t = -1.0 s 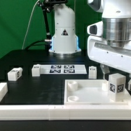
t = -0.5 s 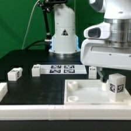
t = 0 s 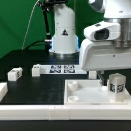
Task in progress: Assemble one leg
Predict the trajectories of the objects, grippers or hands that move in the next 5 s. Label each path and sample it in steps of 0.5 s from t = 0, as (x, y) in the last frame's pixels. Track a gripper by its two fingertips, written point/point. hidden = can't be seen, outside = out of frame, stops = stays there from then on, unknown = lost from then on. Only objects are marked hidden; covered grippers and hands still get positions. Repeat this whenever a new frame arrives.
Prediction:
gripper: (106, 85)/(130, 83) (112, 85)/(123, 84) (111, 84)/(123, 85) (111, 83)/(122, 86) (112, 83)/(120, 87) (107, 82)/(130, 87) (107, 84)/outside (107, 86)/(130, 83) (113, 85)/(124, 84) (111, 85)/(123, 85) (111, 84)/(120, 87)

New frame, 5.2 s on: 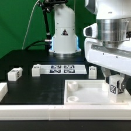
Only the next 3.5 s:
white table leg with tags: (116, 89) (117, 89) (117, 89) (117, 89) (117, 89) (117, 89) (115, 89) (107, 88)
white square tabletop: (95, 94) (96, 94) (96, 94) (96, 94) (96, 94) (96, 94) (94, 93) (87, 92)
gripper: (111, 84)/(119, 87) (108, 83)/(125, 88) (108, 84)/outside (107, 87)/outside (110, 87)/(127, 84) (113, 86)/(124, 85) (108, 85)/(120, 87) (100, 84)/(111, 87)

